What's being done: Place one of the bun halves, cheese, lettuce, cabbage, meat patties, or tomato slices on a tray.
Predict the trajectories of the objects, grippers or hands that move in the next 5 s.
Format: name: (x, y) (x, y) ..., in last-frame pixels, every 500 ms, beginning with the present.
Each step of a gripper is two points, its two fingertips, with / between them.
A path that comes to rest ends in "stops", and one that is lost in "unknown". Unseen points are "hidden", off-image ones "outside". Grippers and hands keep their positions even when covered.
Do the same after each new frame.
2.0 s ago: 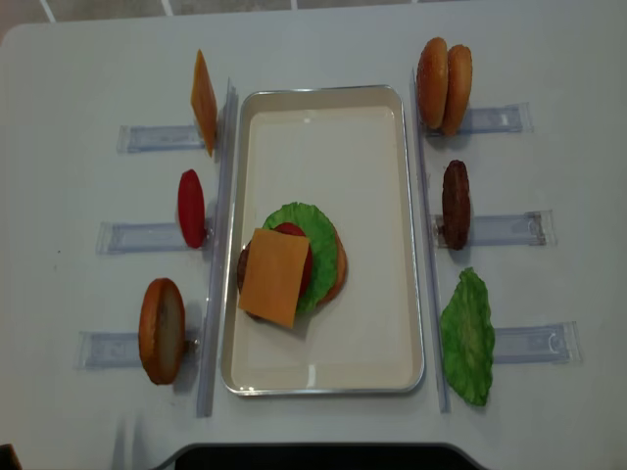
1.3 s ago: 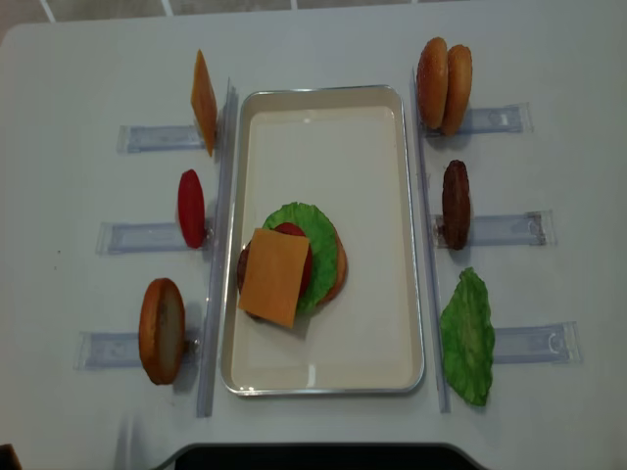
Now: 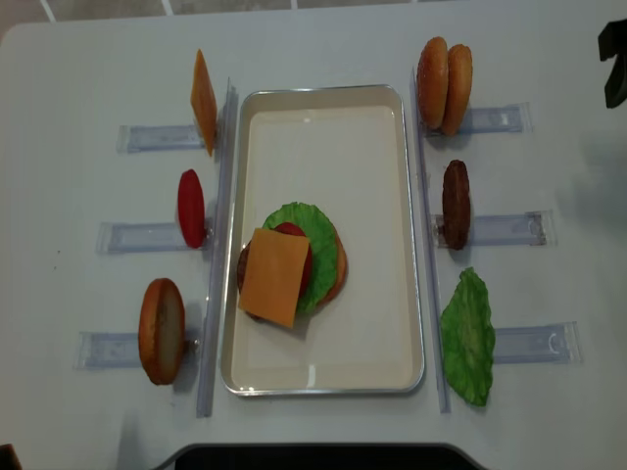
sesame top bun: (433, 83) (433, 83) (433, 83) (433, 83) (433, 83) (433, 82) (430, 78) (428, 79) (423, 60) (414, 57) (417, 75)
black robot gripper: (609, 106)/(625, 102) (581, 63)/(625, 58) (433, 64)/(484, 54) (423, 59)/(472, 48) (412, 54)/(459, 42) (405, 69)/(449, 55) (410, 82)/(455, 66) (424, 82)/(440, 75) (420, 61)/(437, 55) (411, 55)/(430, 51) (414, 72)/(433, 68)

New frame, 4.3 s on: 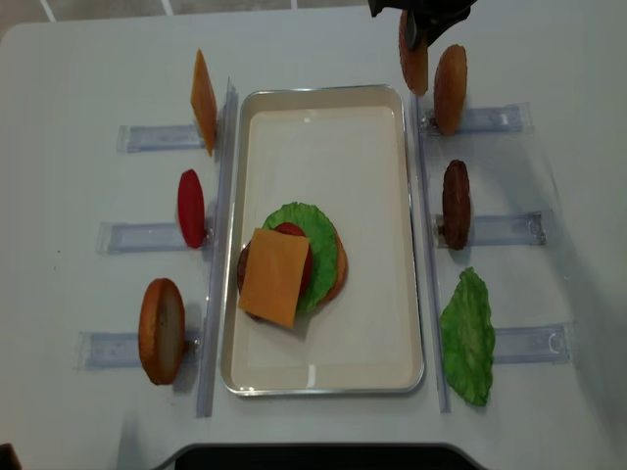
sesame top bun: (413, 50) (416, 69) (424, 123) (426, 176) (415, 178) (364, 179) (268, 194) (252, 210) (253, 226) (255, 241) (263, 239)
black robot gripper: (410, 49)/(428, 45) (413, 66)/(432, 62) (421, 118)/(442, 114) (423, 173)/(445, 168) (413, 176)/(434, 171) (362, 179)/(384, 177) (268, 206)/(293, 206) (253, 222)/(277, 222) (254, 235)/(277, 235) (255, 248)/(277, 248) (266, 245)/(286, 245)

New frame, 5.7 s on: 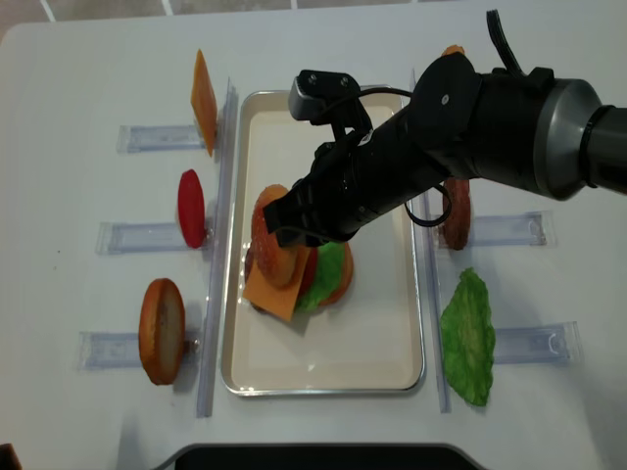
sesame top bun: (274, 236) (289, 241) (294, 240) stops
black robot gripper: (280, 242)/(300, 241) (305, 238)/(330, 236) (326, 228)/(355, 226) (367, 180)/(414, 170) (463, 151)/(519, 138) (583, 117)/(625, 108) outside outside outside outside outside

